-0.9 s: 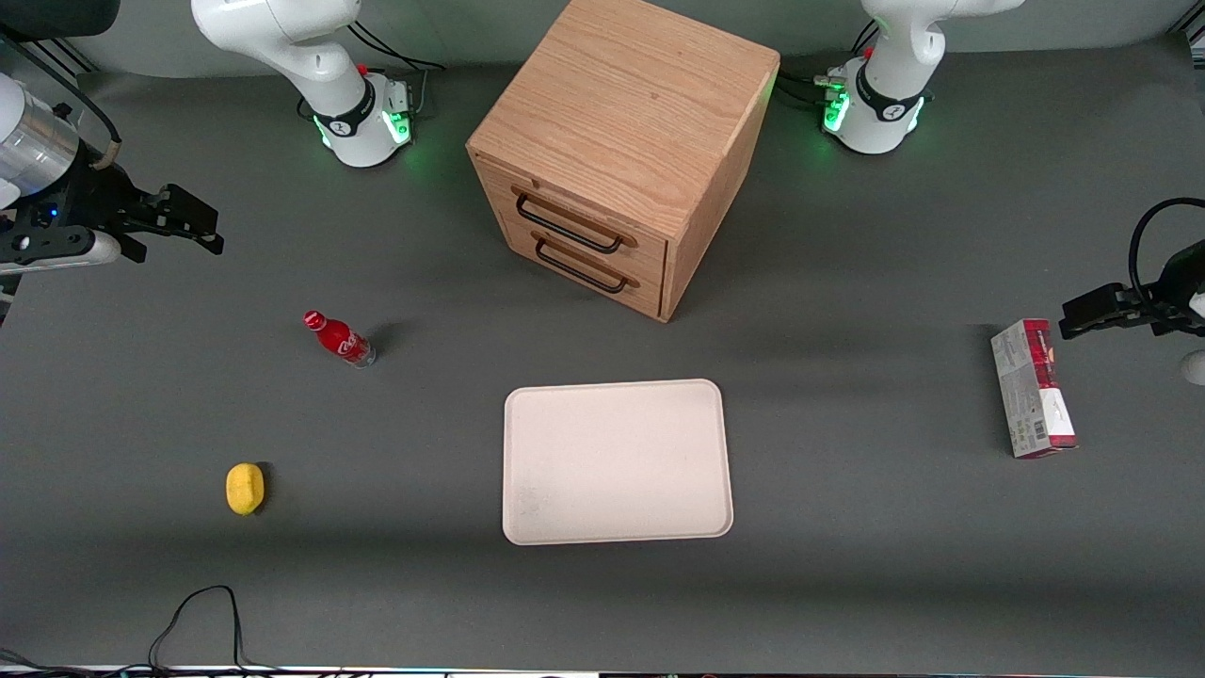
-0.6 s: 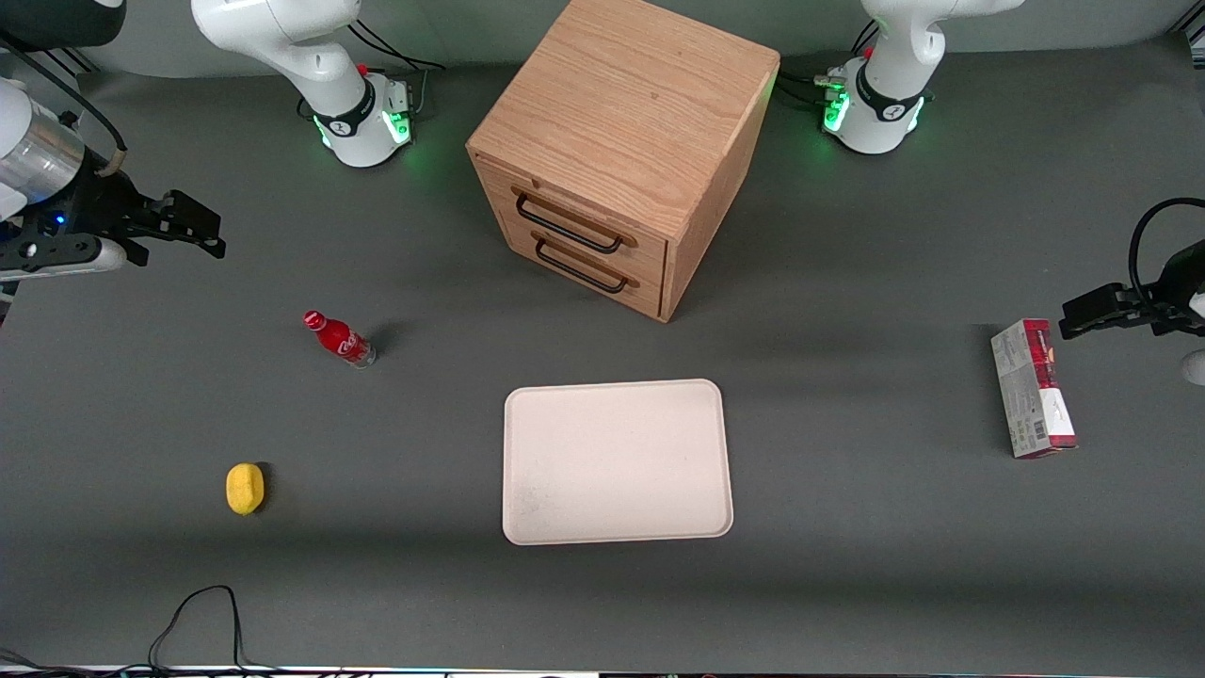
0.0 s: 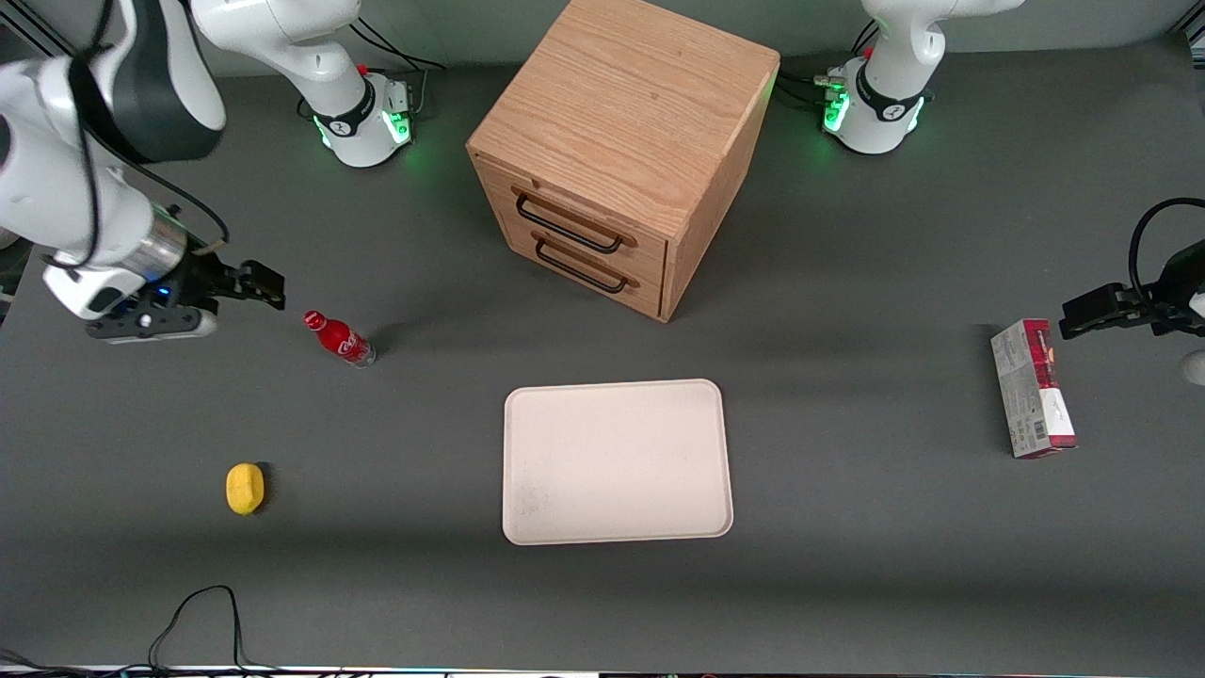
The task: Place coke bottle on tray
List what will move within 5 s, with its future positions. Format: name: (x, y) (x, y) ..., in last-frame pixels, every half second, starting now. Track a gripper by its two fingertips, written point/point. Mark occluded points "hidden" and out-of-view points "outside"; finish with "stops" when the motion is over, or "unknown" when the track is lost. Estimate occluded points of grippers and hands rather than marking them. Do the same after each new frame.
red coke bottle: (341, 339) (341, 339) (341, 339) (341, 339) (337, 350) (327, 363) (459, 422) (539, 476) (542, 490) stops
gripper: (221, 311)/(283, 305) (278, 326)/(331, 320) (292, 322)/(344, 317) (315, 324)/(334, 322) (312, 331)/(330, 329) (286, 344)/(308, 342) (446, 382)/(468, 379) (518, 470)/(538, 465) (513, 471)/(532, 467) (497, 474)/(542, 464) (445, 455)/(509, 442)

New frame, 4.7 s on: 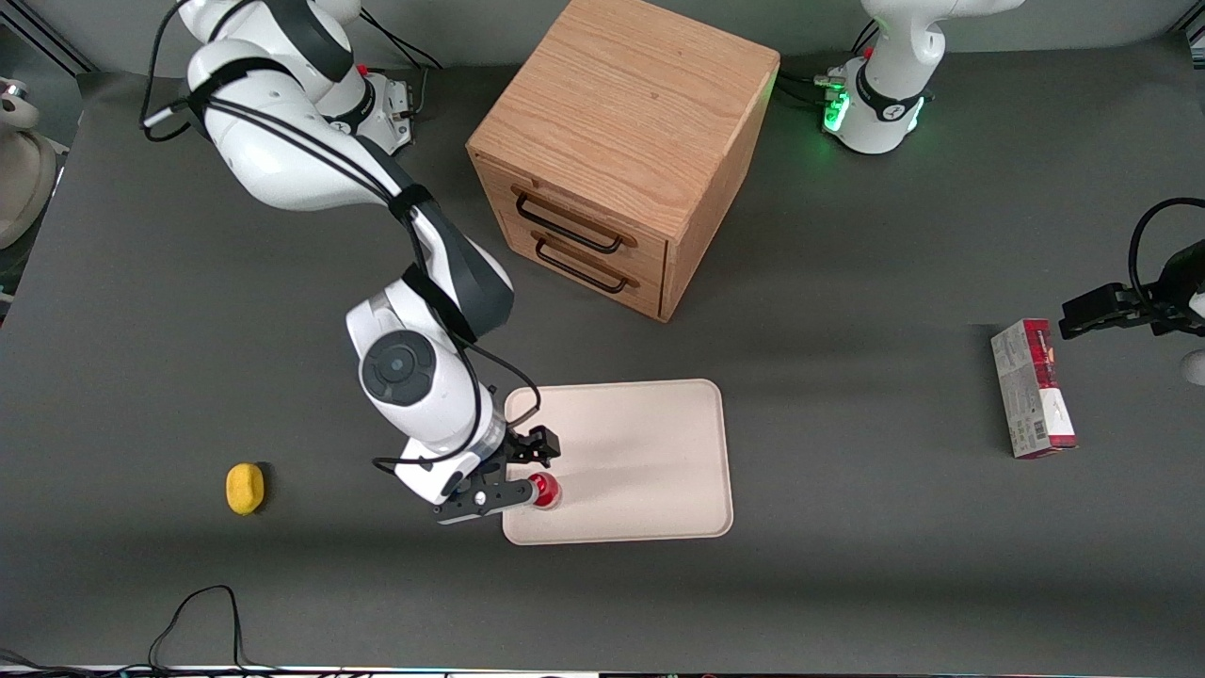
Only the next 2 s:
gripper: (487, 476)/(545, 462) (392, 443)/(456, 429) (215, 371)/(276, 363) (202, 343)/(266, 334) (161, 342)/(231, 335)

